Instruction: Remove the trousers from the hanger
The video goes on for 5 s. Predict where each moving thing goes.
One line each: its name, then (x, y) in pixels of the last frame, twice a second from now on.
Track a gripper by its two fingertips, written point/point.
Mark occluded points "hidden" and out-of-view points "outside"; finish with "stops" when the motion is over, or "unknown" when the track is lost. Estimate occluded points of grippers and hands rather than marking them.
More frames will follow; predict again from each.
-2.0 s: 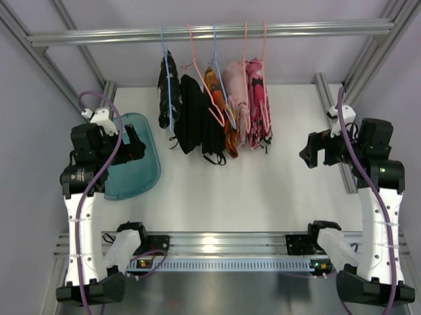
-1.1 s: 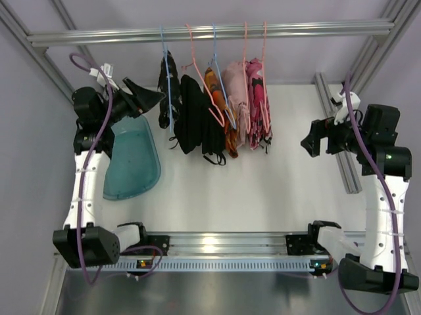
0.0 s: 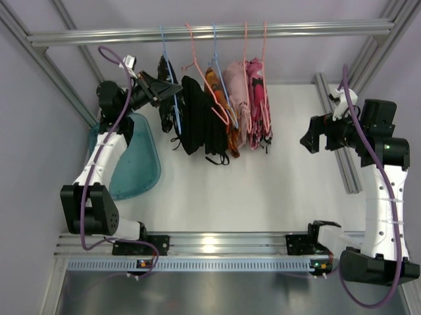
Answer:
black and white patterned trousers: (170, 95) (173, 91) (171, 87) (163, 115) (163, 119) (162, 121) (162, 121) (166, 135) (167, 138) stops
blue wire hanger: (172, 80) (172, 76) (166, 76) (163, 110) (163, 119) (162, 122) (160, 125) (162, 133) stops
black trousers: (201, 119) (201, 118) (200, 118) (204, 124) (204, 125) (204, 125) (204, 122) (199, 103) stops
pink wire hanger: (205, 81) (205, 81) (200, 81) (208, 81) (209, 81) (209, 81) (206, 82) (188, 84) stops
robot's left gripper: (182, 87)/(183, 86) (182, 80)/(182, 80) (179, 83)/(179, 83) (177, 119)/(177, 119) (176, 131)/(176, 131) (175, 132)/(175, 132) (173, 137)/(173, 137) (150, 135)/(162, 145) (141, 161)/(160, 175) (148, 163)/(167, 181) (145, 151)/(166, 166)
robot's right gripper: (301, 140)/(323, 134) (301, 137)/(324, 130) (299, 122)/(321, 114) (274, 82)/(288, 75) (205, 90)/(213, 80) (160, 118)/(169, 111) (147, 121)/(149, 120) (148, 126)/(148, 126) (150, 123)/(150, 123) (149, 124)/(149, 124) (145, 123)/(145, 123)

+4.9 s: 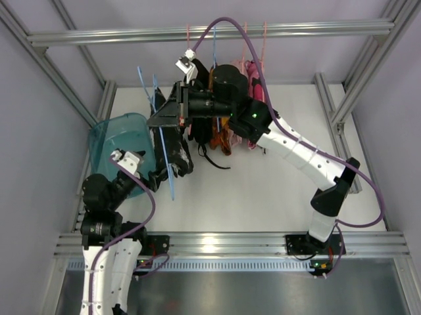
black and white patterned trousers: (168, 138) (167, 135) (168, 136) (164, 134) (153, 133) (136, 109) (99, 90) (79, 134) (99, 154) (123, 156) (125, 151)
blue wire hanger: (160, 131) (159, 129) (156, 129) (154, 129) (158, 131) (165, 135) (168, 138) (169, 139) (183, 135) (208, 124) (273, 118)
robot's left gripper: (145, 151)/(166, 166) (143, 145)/(166, 160) (144, 144)/(166, 157) (156, 149)/(157, 149) (140, 124)/(140, 124) (121, 89)/(122, 89) (73, 54)/(73, 54) (33, 108)/(34, 108) (82, 135)/(83, 135) (110, 143)/(113, 142) (112, 136)/(135, 131)
robot's right gripper: (146, 124)/(146, 124) (145, 121)/(145, 121) (143, 120)/(143, 120) (140, 122)/(140, 122) (150, 124)/(150, 124) (158, 130)/(158, 130) (162, 137)/(162, 137) (162, 139)/(162, 139) (178, 141)/(178, 141) (216, 144)/(216, 144) (270, 139)/(270, 139)

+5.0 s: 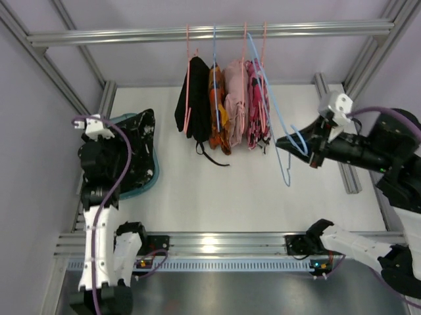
blue wire hanger: (278, 118) (281, 179) (243, 192) (211, 180) (204, 188) (194, 195) (188, 199) (182, 207) (180, 192) (180, 188) (179, 186)
robot's left gripper: (113, 133)/(137, 130) (148, 124)/(166, 150) (157, 140)/(168, 171) (162, 141)/(169, 166) (171, 155)/(175, 175) (173, 160)/(176, 179) (175, 174)/(177, 194) (175, 193)/(175, 193) (174, 180)/(174, 180) (174, 177)/(174, 177) (174, 174)/(174, 174)
robot's right gripper: (274, 141)/(274, 141) (285, 194)/(285, 194) (251, 205)/(251, 205) (219, 188)/(219, 188) (211, 194)/(211, 194) (199, 199)/(199, 199) (191, 197)/(191, 197) (188, 207)/(188, 207) (204, 193)/(201, 185) (220, 196)/(221, 184) (223, 193)/(223, 193)

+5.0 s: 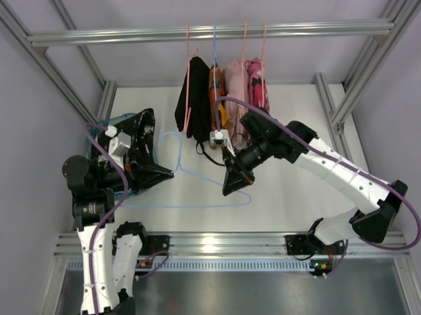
blue wire hanger: (179, 186) (189, 175) (228, 154) (307, 129) (348, 130) (338, 120) (343, 75) (348, 66) (345, 70) stops
robot's left gripper: (174, 174)/(174, 174) (165, 152)/(174, 173) (131, 117)/(149, 132) (133, 114)/(153, 121) (130, 122)/(153, 129) (136, 122)/(157, 127) (136, 126)/(158, 131) (134, 127)/(156, 131) (133, 136)/(156, 140) (136, 133)/(158, 138) (150, 108)/(164, 110)
robot's right gripper: (223, 193)/(223, 193) (231, 187)/(231, 187) (268, 178)/(268, 178) (325, 176)/(325, 176) (343, 179)/(343, 179) (340, 153)/(340, 153) (347, 110)/(347, 110) (350, 101)/(350, 101) (343, 109)/(352, 110) (337, 114)/(367, 115) (322, 127)/(349, 123)

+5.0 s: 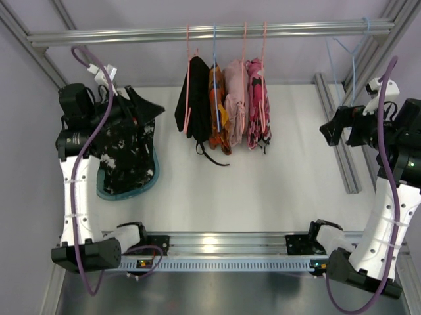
black trousers: (193, 101) (193, 101) (193, 101) (193, 97) (190, 90) (178, 99) (177, 104) (177, 105) (176, 109) (178, 125) (188, 153)
pink wire hanger: (189, 84) (189, 84) (189, 84) (186, 81) (178, 80) (168, 94) (165, 101) (165, 103) (165, 105) (167, 110) (178, 122)
robot's left gripper: (150, 107)/(164, 110) (180, 92)/(189, 93) (200, 93)/(204, 93) (200, 93)/(200, 93) (194, 88)/(194, 87) (185, 114)/(185, 114) (182, 118)/(183, 118) (182, 119)/(183, 119) (182, 122)/(182, 122) (167, 122)/(178, 131) (152, 155)/(170, 175)
robot's right gripper: (322, 127)/(349, 123) (315, 128)/(339, 124) (314, 129)/(338, 124) (311, 130)/(334, 125) (310, 124)/(330, 120) (274, 95)/(291, 88) (196, 78)/(213, 65) (154, 106)/(171, 94) (148, 104)/(149, 103) (150, 111)/(150, 111) (161, 120)/(161, 120)

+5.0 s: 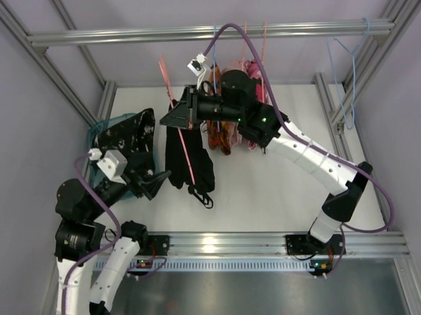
black trousers: (188, 153) (189, 153) (185, 155) (184, 153) (186, 146) (186, 143) (195, 142) (191, 137) (186, 131) (163, 116) (139, 104)
pink wire hanger: (178, 122) (179, 120) (176, 121) (174, 119) (174, 119) (176, 117) (176, 116) (178, 117) (187, 115) (193, 120) (196, 125)
robot's left gripper: (152, 153)/(169, 171) (165, 167)/(177, 193) (171, 159)/(182, 185) (173, 152)/(184, 178) (178, 155)/(180, 157) (177, 151)/(183, 160) (186, 152)/(192, 163) (185, 149)/(185, 149) (172, 121)/(172, 121) (147, 97)/(148, 97) (70, 101)/(70, 101)
robot's right gripper: (160, 121)/(160, 121) (162, 116)/(162, 116) (159, 117)/(159, 117) (158, 115)/(158, 115) (158, 115)/(158, 115) (159, 113)/(159, 113) (159, 113)/(159, 113) (163, 114)/(163, 114) (177, 113)/(177, 113) (182, 119)/(182, 119) (188, 130)/(188, 130)

